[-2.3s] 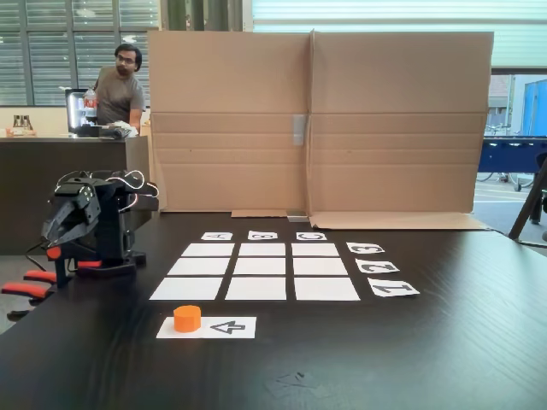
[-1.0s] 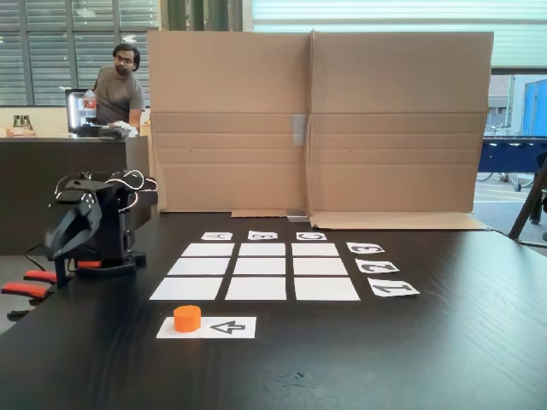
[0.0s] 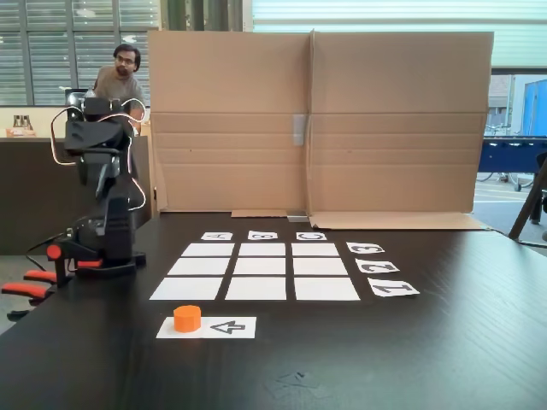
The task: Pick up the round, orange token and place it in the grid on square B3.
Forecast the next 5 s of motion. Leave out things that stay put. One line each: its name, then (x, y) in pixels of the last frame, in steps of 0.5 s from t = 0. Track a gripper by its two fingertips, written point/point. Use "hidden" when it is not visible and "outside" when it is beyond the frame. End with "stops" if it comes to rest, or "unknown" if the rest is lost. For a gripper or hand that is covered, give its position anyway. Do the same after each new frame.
round orange token: (187, 319) (187, 319) (187, 319) (187, 319) (187, 319) (189, 319) (192, 320) (213, 274) (241, 200) (250, 191) (256, 222)
gripper: (102, 233)/(102, 222) (125, 244)/(151, 245) (121, 265)/(171, 272) (141, 290)/(203, 301) (163, 295)/(229, 307) (170, 308)/(237, 320) (182, 326)/(195, 327) (194, 299)/(208, 297) (240, 195)/(251, 190) (242, 194)/(250, 190) (249, 230)/(258, 228)

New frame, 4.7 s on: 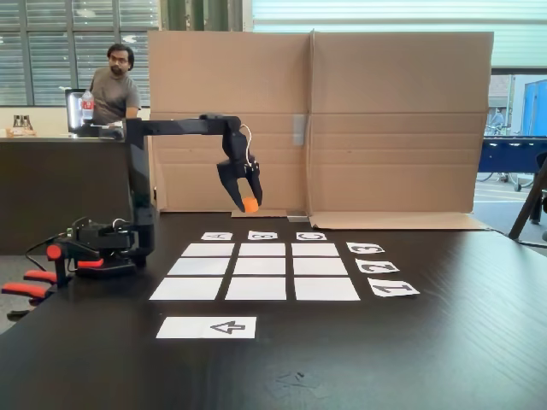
round orange token: (250, 205) (260, 234) (262, 240) (257, 244) stops
gripper: (244, 211)/(252, 208) (252, 239)/(261, 237) (256, 244)/(264, 242) (246, 252)/(263, 249) (248, 229)/(297, 203) (218, 191)/(238, 126) (60, 237)/(60, 236) (48, 249)/(48, 249) stops

